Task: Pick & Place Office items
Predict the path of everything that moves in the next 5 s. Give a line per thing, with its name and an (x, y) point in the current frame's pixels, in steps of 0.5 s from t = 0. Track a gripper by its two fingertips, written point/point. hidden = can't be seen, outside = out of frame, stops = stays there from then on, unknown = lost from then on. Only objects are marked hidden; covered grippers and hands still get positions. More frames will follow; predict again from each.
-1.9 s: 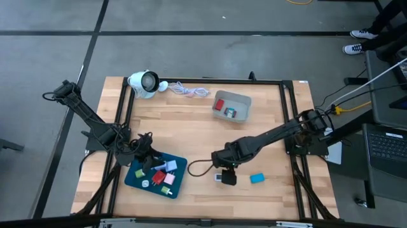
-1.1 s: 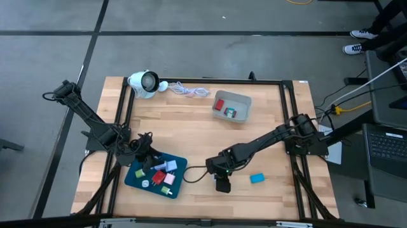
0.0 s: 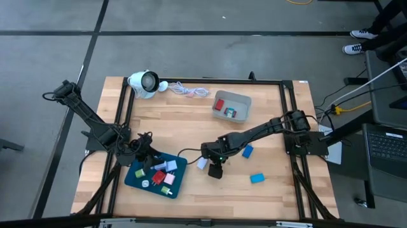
robot's right gripper: (212, 170)/(214, 162) (203, 161)/(206, 154) (202, 164)/(201, 155) (207, 162)/(203, 154) (203, 164)/(198, 157) (202, 165)/(196, 158) (205, 165)/(200, 158) (208, 170)/(202, 164) (202, 167)/(196, 160) (200, 168)/(195, 161) (197, 166)/(192, 159)

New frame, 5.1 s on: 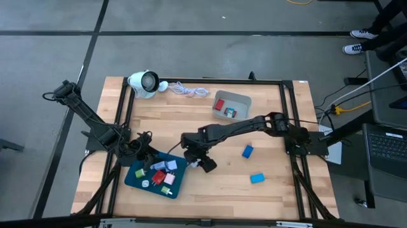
lavender block with white rim: (195, 163) (195, 163) hidden hidden hidden (212, 97) (217, 99) (225, 104) (232, 107) stops
robot's left gripper: (160, 153)/(164, 160) (160, 153)/(163, 160) (160, 153)/(164, 160) (160, 153)/(164, 160) (160, 151)/(164, 158) (161, 148)/(165, 156) (162, 146)/(166, 154) (162, 144)/(166, 152) (168, 137)/(173, 145) (186, 129)/(189, 137) (188, 136)/(192, 142)
robot's right gripper: (198, 166)/(193, 159) (198, 167)/(193, 160) (197, 165)/(192, 158) (195, 165)/(192, 159) (197, 156)/(197, 154) (207, 117)/(207, 115) (223, 99)/(224, 97) (233, 110)/(236, 106) (238, 98)/(244, 92) (258, 151)/(264, 146) (268, 168)/(269, 156)

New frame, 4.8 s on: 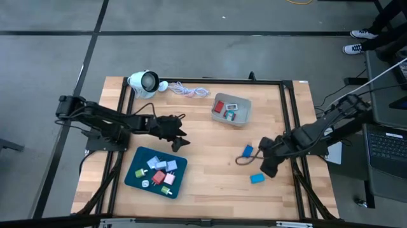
robot's left gripper: (187, 135)/(190, 143) (188, 135)/(193, 140) (187, 130)/(193, 135) (187, 136)/(193, 142) (190, 137)/(195, 143) (189, 137)/(195, 143) (189, 137)/(194, 142) (189, 140)/(195, 146) stops
robot's right gripper: (263, 166)/(268, 157) (271, 175)/(267, 163) (268, 181)/(262, 170) (260, 187)/(255, 176) (255, 183)/(251, 172) (256, 182)/(253, 171) (252, 183)/(249, 172) (250, 180)/(248, 170) (252, 181)/(249, 171) (251, 177)/(250, 171) (247, 168)/(247, 162)

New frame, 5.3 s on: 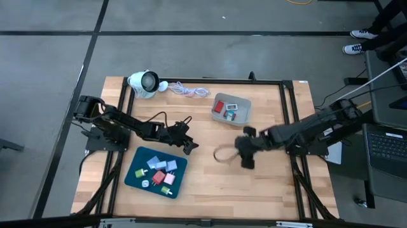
robot's left gripper: (194, 140)/(199, 146) (198, 135)/(202, 141) (199, 132)/(202, 138) (200, 132)/(203, 139) (200, 131)/(202, 138) (198, 131)/(200, 138) (196, 134)/(195, 142) (194, 136)/(193, 144) (193, 136)/(192, 144) (193, 136)/(192, 144) (199, 132)/(198, 139)
robot's right gripper: (238, 155)/(239, 149) (230, 116)/(233, 111) (230, 103)/(236, 100) (223, 108)/(230, 106) (227, 144)/(237, 144) (240, 148)/(250, 151) (239, 152)/(249, 156) (238, 152)/(251, 157) (242, 154)/(253, 158) (244, 153)/(250, 156) (235, 141)/(240, 144)

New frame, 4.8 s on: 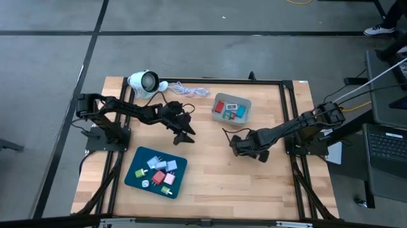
robot's left gripper: (195, 135)/(194, 143) (204, 124)/(203, 131) (208, 112)/(208, 119) (207, 106)/(208, 112) (207, 93)/(208, 100) (164, 68)/(163, 75) (101, 89)/(92, 101) (123, 110)/(119, 119) (149, 115)/(144, 123) (161, 114)/(161, 120) (161, 112)/(162, 118)
robot's right gripper: (241, 150)/(247, 153) (231, 126)/(235, 129) (231, 110)/(236, 112) (231, 105)/(240, 107) (210, 96)/(214, 93) (223, 102)/(220, 99) (241, 113)/(233, 102) (263, 113)/(262, 100) (260, 129)/(256, 118) (251, 142)/(248, 131) (248, 144)/(247, 132)

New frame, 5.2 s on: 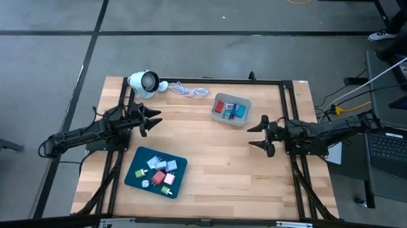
robot's right gripper: (248, 143)/(247, 131) (251, 148)/(247, 138) (253, 151)/(249, 144) (270, 144)/(261, 136) stops

